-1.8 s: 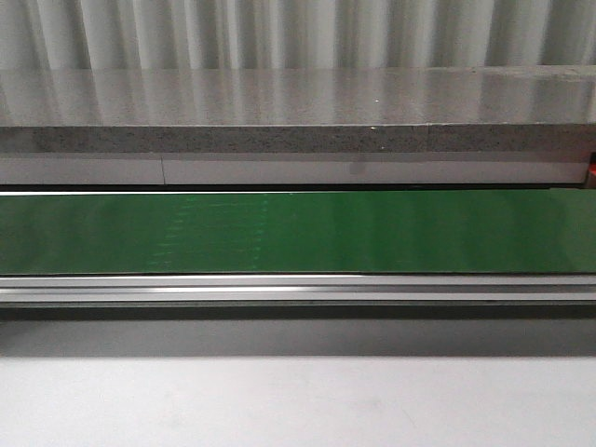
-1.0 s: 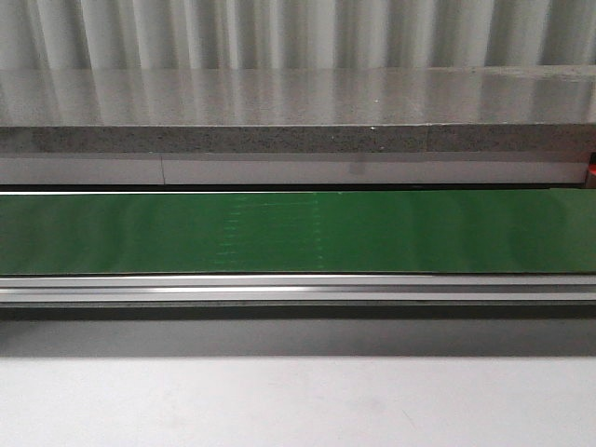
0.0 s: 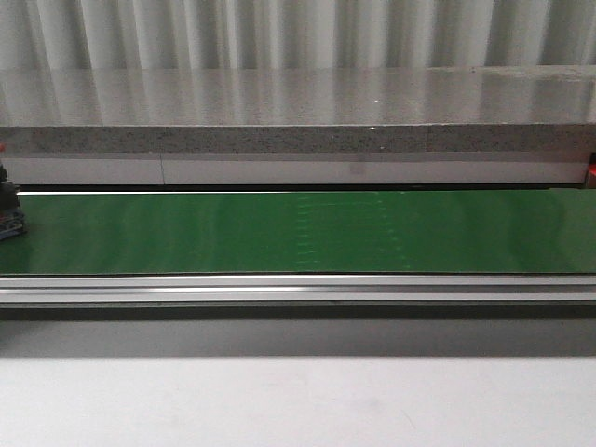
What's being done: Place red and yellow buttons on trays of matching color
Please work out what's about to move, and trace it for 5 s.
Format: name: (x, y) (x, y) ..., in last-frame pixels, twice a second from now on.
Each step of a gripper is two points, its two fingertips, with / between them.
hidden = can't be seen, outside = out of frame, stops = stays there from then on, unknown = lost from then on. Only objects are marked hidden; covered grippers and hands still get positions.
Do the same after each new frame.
red mushroom push button: (2, 194) (29, 192) (66, 192) (102, 191) (140, 191) (181, 190) (218, 190) (256, 190) (296, 190) (335, 189) (373, 189)
yellow mushroom push button: hidden hidden hidden hidden hidden hidden hidden (4, 213) (19, 196) (52, 193) (89, 193)

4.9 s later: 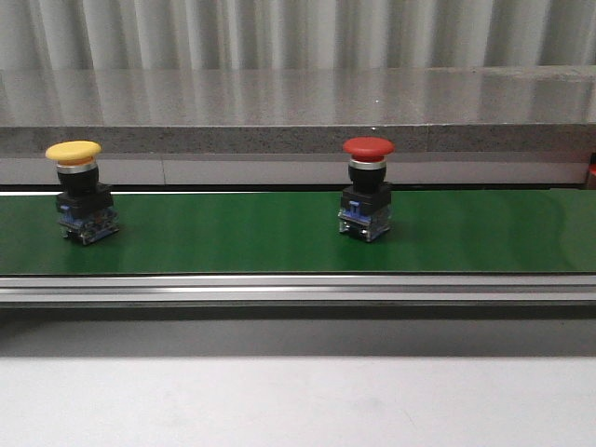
red mushroom push button: (366, 189) (402, 188) (440, 188) (478, 188) (527, 154) (568, 119) hidden hidden hidden hidden hidden
yellow mushroom push button: (82, 193) (116, 192) (154, 192) (191, 192) (230, 191) (269, 191) (309, 191) (347, 190) (386, 190) (422, 190) (462, 190)
robot's right gripper: outside outside outside (513, 96)/(558, 102) (501, 159)/(530, 159) (591, 82)/outside outside outside outside outside outside

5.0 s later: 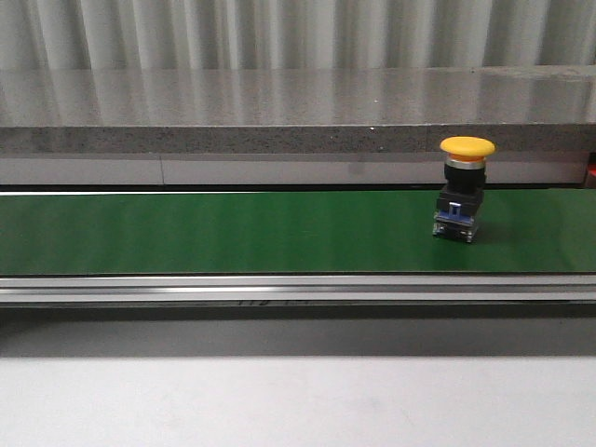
yellow mushroom push button: (462, 190) (503, 189) (543, 189) (574, 174) (592, 154) hidden hidden hidden hidden hidden hidden
robot's right gripper: outside outside (550, 107)/outside (538, 169)/(572, 174) outside outside outside outside outside outside outside

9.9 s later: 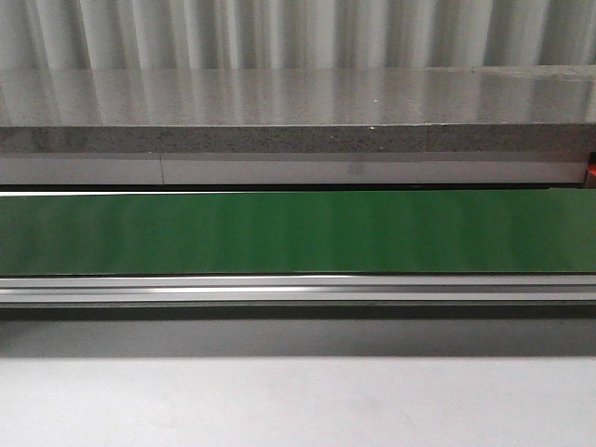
yellow mushroom push button: hidden hidden hidden hidden (2, 205) (14, 203) (52, 202) (92, 202) (130, 202) (170, 201) (211, 201)

